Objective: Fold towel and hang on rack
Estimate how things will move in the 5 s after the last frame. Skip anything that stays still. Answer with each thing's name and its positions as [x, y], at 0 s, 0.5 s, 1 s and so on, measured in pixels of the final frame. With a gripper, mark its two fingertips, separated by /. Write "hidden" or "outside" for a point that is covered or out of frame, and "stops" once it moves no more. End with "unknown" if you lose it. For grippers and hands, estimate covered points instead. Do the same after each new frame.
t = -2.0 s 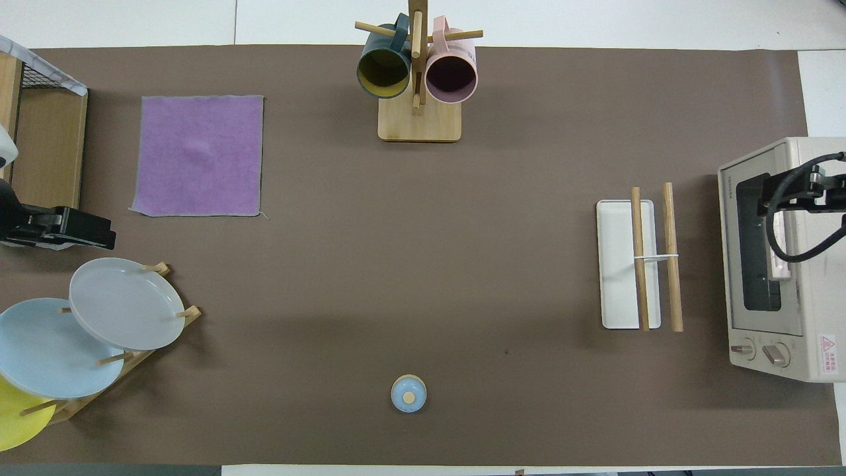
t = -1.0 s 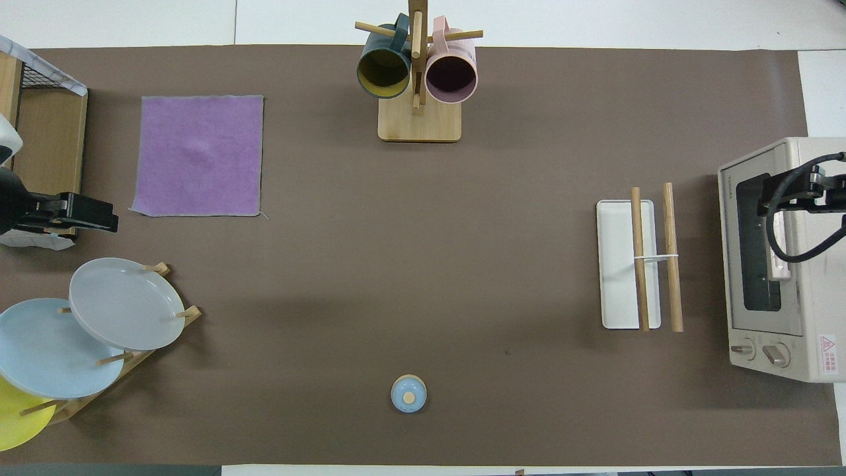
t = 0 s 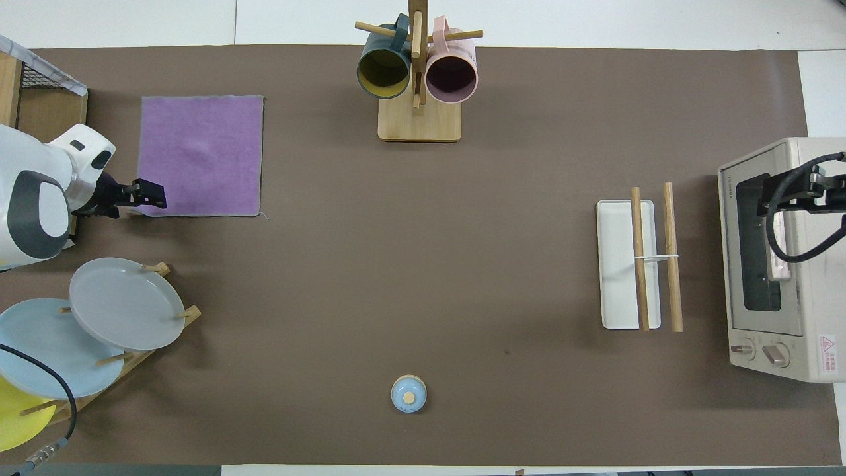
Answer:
purple and grey towel: [200, 156] [200, 156] [200, 156] [200, 156] [200, 156] [200, 155] [196, 153] [223, 157] [236, 167] stops
robot's left gripper: [160, 201]/[116, 211] [159, 206]/[122, 218] [157, 203]/[126, 213] [154, 200]/[126, 209] [147, 204]/[137, 207] [138, 204]/[137, 204] [125, 183]/[123, 183] [215, 185]/[214, 185] [259, 216]/[256, 215] [244, 203]/[203, 199] [221, 197]/[182, 201]

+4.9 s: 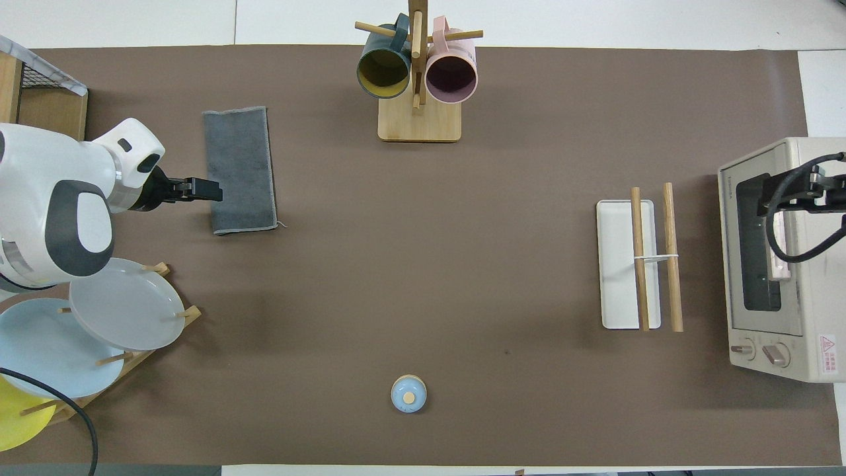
purple and grey towel: [241, 171] [241, 171] [241, 171] [241, 171] [240, 171] [238, 171] [230, 166] [232, 173] [263, 181] [316, 194] [399, 214]
robot's left gripper: [215, 194]/[174, 197] [232, 193]/[194, 197] [234, 181]/[196, 185] [236, 187]/[203, 190] [233, 190]/[211, 193] [228, 195]/[225, 195] [219, 184]/[216, 185] [224, 164]/[220, 166] [269, 169]/[267, 174] [319, 181]/[318, 186] [381, 197]/[382, 202]
robot's right gripper: [843, 224]/[764, 208] [843, 224]/[764, 208] [839, 227]/[759, 213] [834, 228]/[754, 214] [836, 228]/[756, 214] [830, 238]/[751, 224] [748, 233]/[684, 219] [669, 257]/[626, 209] [647, 285]/[606, 230] [625, 258]/[595, 196] [517, 241]/[503, 165]

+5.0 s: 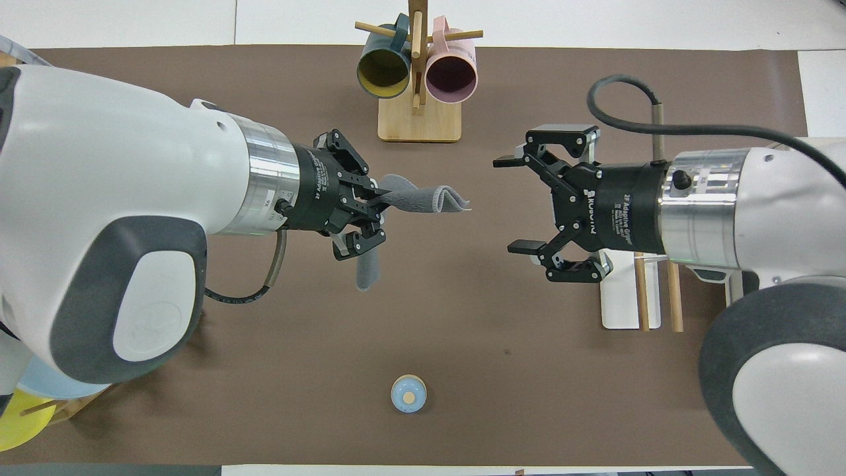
purple and grey towel: [400, 214] [423, 213] [426, 215] [427, 214] [428, 214] [449, 216] [506, 242] [568, 265] [646, 266] [656, 262] [663, 260]
robot's left gripper: [382, 197]/[383, 202] [410, 202]/[411, 207] [411, 205]/[413, 210] [413, 203]/[415, 208] [415, 203]/[417, 208] [417, 203]/[428, 234] [396, 184]/[417, 253] [312, 169]/[312, 236] [235, 166]/[205, 219] [183, 183]/[121, 206] [143, 192]/[68, 198]
robot's right gripper: [516, 241]/[502, 165] [493, 245]/[481, 171] [469, 228]/[460, 157] [457, 218]/[450, 169] [449, 199]/[449, 197] [454, 207]/[453, 205] [516, 245]/[514, 244] [628, 251]/[627, 250] [684, 255]/[683, 255] [713, 250]/[711, 250] [719, 255]/[717, 254]

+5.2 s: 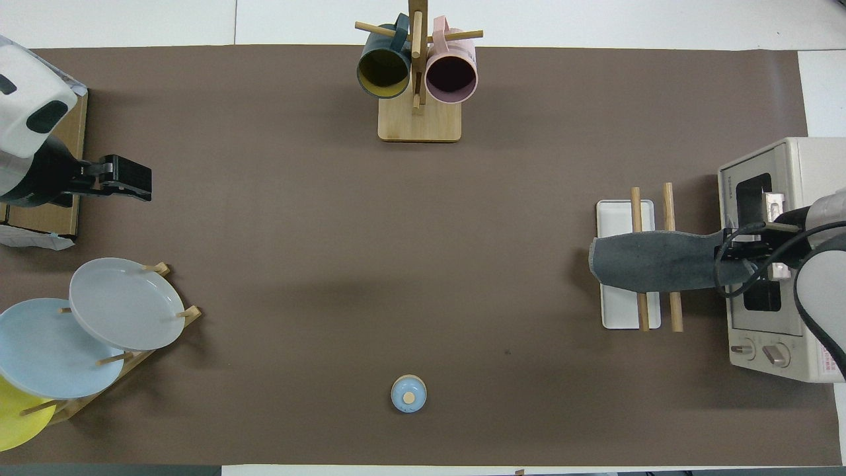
purple and grey towel: [665, 260] [664, 263] [643, 262] stops
robot's right gripper: [720, 258]/[719, 257] [725, 261]/[722, 261] [772, 246]/[733, 244] [821, 237]/[753, 238] [822, 218]/[747, 222] [832, 219]/[755, 223] [830, 223]/[752, 227] [826, 222]/[748, 226] [828, 221]/[751, 224] [825, 219]/[747, 223] [831, 218]/[754, 220]

